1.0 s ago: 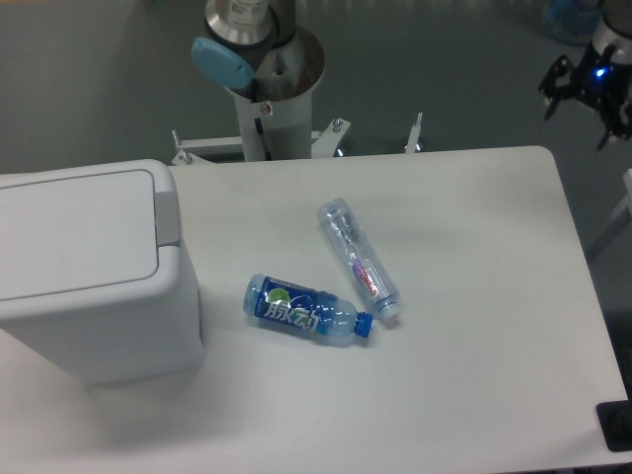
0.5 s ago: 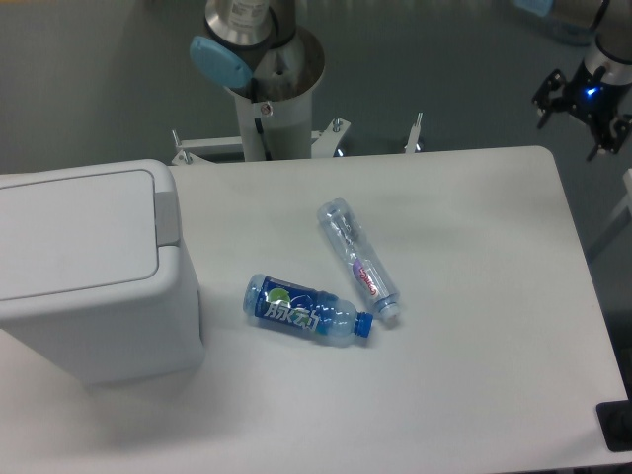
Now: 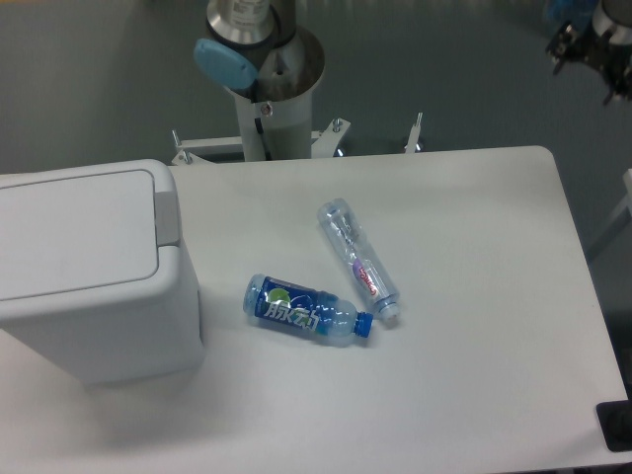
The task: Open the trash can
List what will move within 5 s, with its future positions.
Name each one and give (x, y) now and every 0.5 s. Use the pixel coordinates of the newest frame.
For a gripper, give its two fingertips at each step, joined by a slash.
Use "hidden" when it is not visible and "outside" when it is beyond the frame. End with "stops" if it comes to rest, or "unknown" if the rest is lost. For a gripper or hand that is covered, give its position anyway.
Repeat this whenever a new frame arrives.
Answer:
white trash can lid: (75, 234) (75, 234) (75, 234) (75, 234) (75, 234) (75, 234) (75, 234) (75, 234) (75, 234) (20, 230) (4, 229)
gripper: (615, 89)/(566, 62) (592, 73)/(530, 68) (483, 130)/(417, 135) (400, 159)/(334, 167) (322, 206)/(255, 214) (266, 211)/(195, 216) (250, 216)/(179, 220) (247, 219)/(179, 224) (246, 220)/(178, 224) (247, 223)/(180, 228) (267, 215)/(194, 220)

